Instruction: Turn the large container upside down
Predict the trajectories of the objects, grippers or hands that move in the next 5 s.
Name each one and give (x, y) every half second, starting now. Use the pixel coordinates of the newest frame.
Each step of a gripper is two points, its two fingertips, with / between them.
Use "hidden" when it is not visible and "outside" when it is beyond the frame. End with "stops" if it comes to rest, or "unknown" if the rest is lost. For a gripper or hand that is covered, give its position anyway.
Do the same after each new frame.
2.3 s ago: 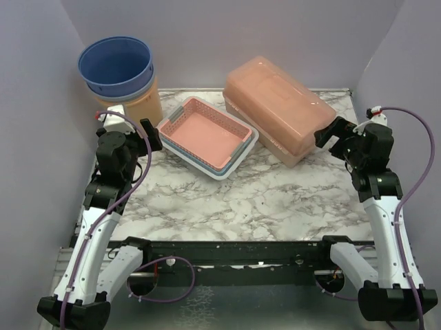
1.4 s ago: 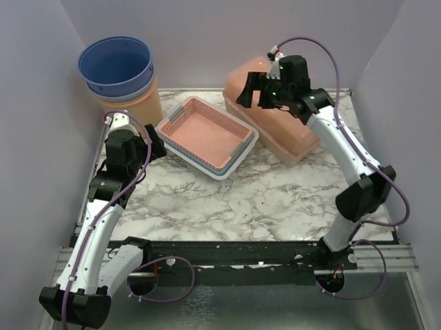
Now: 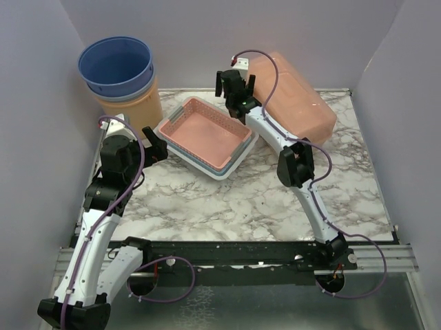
large translucent peach container: (289, 106) (314, 106) (319, 106) (328, 106) (338, 106) (349, 107) stops
robot's left gripper: (141, 150)/(165, 142) (141, 151)/(165, 143) (142, 151)/(166, 143) (143, 153)/(166, 145) (143, 156)/(167, 148) (145, 157)/(168, 149) (145, 160)/(167, 151) (144, 160)/(166, 150) (146, 163)/(168, 152) (148, 165)/(170, 155) (151, 165)/(172, 154)
robot's right gripper: (225, 86)/(246, 89) (261, 87)/(282, 92) (241, 91)/(263, 90) (270, 106)/(292, 107) (289, 109)/(311, 113) (282, 101)/(303, 104) (293, 100)/(315, 104) (291, 103)/(313, 109) (283, 111)/(304, 117) (300, 104)/(322, 110) (290, 109)/(310, 117)

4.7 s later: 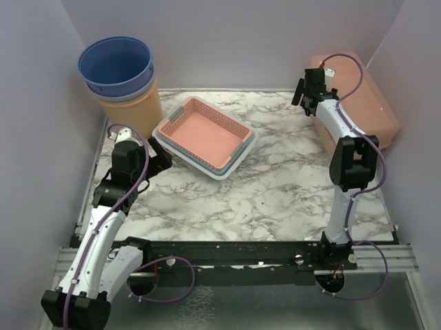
pink perforated basket: (205, 134) (205, 134) (205, 134) (205, 134) (205, 134) (204, 133) (203, 133) (209, 115) (253, 95) (277, 93) (288, 99)
blue perforated basket: (205, 139) (205, 139) (205, 139) (205, 139) (205, 139) (205, 139) (205, 139) (205, 139) (205, 139) (206, 139) (205, 150)
white perforated basket: (206, 140) (206, 140) (206, 140) (206, 140) (206, 140) (206, 140) (206, 140) (206, 140) (206, 140) (206, 140) (206, 150)
robot's left gripper: (148, 165)/(170, 155) (154, 164)/(174, 153) (160, 168)/(178, 157) (160, 169)/(178, 158) (160, 168)/(177, 157) (161, 168)/(178, 158) (161, 167)/(178, 157) (157, 166)/(174, 156) (173, 172)/(190, 161) (177, 165)/(191, 155) (178, 168)/(185, 164)
robot's right gripper: (301, 103)/(322, 110) (280, 112)/(295, 121) (243, 138)/(251, 147) (233, 146)/(239, 155) (229, 145)/(231, 151) (228, 140)/(228, 143) (225, 139)/(225, 140) (231, 129)/(232, 130) (259, 118)/(260, 118) (281, 117)/(283, 117) (283, 124)/(286, 124)

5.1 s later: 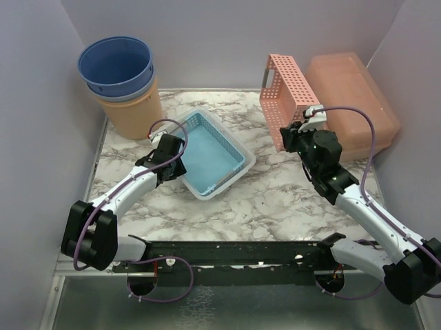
pink perforated basket: (289, 102) (280, 115) (283, 117) (282, 116) (276, 120) (273, 124) (274, 123) (274, 122) (275, 122) (280, 118) (288, 111)
blue perforated basket: (205, 153) (205, 166) stops
white perforated basket: (205, 154) (204, 166) stops
robot's left gripper: (175, 173)/(182, 170) (167, 182)/(183, 179) (165, 173)/(184, 168) (165, 172)/(184, 167) (163, 171)/(184, 165) (155, 178)/(179, 173) (149, 174)/(172, 167) stops
robot's right gripper: (284, 127)/(286, 127) (280, 136)/(282, 135) (284, 140)/(286, 139) (278, 143)/(280, 142) (274, 147)/(275, 145) (272, 157)/(274, 154) (271, 159)/(276, 153) (270, 156)/(280, 149) (242, 112)/(264, 108) (247, 122)/(266, 116) (263, 109)/(280, 103)

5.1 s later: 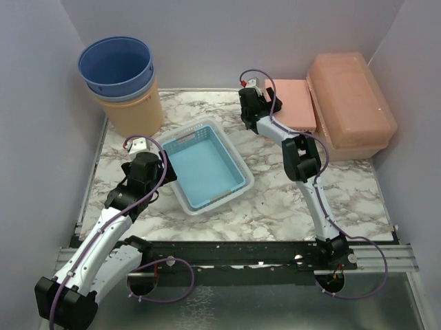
pink perforated basket: (290, 110) (292, 109) (296, 109) stops
robot's left gripper: (147, 176)/(171, 168) (147, 176)/(171, 169) (147, 176)/(171, 169) (147, 176)/(171, 169) (148, 177)/(172, 169) (148, 177)/(172, 170) (148, 177)/(172, 169) (148, 177)/(172, 169) (149, 177)/(172, 170) (149, 176)/(172, 169) (155, 171)/(178, 166)
robot's right gripper: (265, 109)/(282, 103) (267, 109)/(285, 103) (269, 108)/(287, 104) (274, 108)/(293, 105) (272, 106)/(292, 102) (256, 117)/(275, 120) (230, 148)/(241, 149) (228, 169)/(239, 166) (230, 176)/(239, 172) (235, 173)/(235, 173) (233, 173)/(233, 173)

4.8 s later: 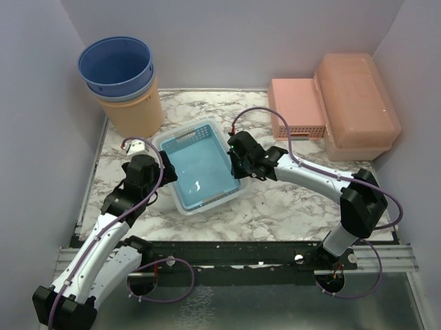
blue perforated basket: (201, 166) (201, 166) (199, 163) (198, 162) (198, 161) (199, 160) (200, 158) (201, 156) (198, 150) (195, 148) (193, 146)
robot's left gripper: (150, 174)/(173, 167) (159, 171)/(181, 166) (167, 171)/(183, 168) (170, 172)/(183, 170) (173, 172)/(179, 171) (174, 170)/(175, 170) (173, 168)/(173, 168) (175, 171)/(175, 171) (173, 168)/(173, 168) stops
robot's right gripper: (234, 172)/(234, 172) (234, 173)/(234, 173) (232, 170)/(232, 170) (232, 169)/(232, 169) (231, 170)/(231, 170) (231, 170)/(231, 170) (228, 169)/(233, 169) (230, 157)/(249, 161) (244, 159)/(254, 159) (223, 172)/(229, 168) (219, 175)/(224, 170)

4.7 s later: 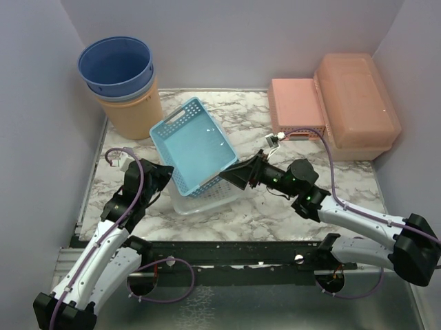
blue perforated basket: (194, 147) (193, 145) (192, 144) (193, 145) (193, 145) (192, 143) (190, 141) (192, 141) (197, 142) (212, 136) (234, 125)
robot's left gripper: (172, 167)/(172, 167) (170, 166)/(170, 166) (170, 166)/(170, 166) (172, 168)/(172, 168) (174, 169)/(174, 169) (173, 167)/(173, 167) (172, 166)/(172, 166) (175, 166)/(175, 166) (176, 169)/(177, 165) (174, 174)/(181, 158) (162, 177)/(174, 161)
robot's right gripper: (220, 173)/(226, 168) (217, 176)/(222, 172) (214, 176)/(217, 174) (209, 172)/(211, 171) (207, 169)/(209, 169) (205, 158)/(207, 158) (206, 157)/(207, 157) (203, 157)/(206, 157) (206, 158)/(207, 158) (214, 152)/(215, 152) (230, 144)/(232, 143)

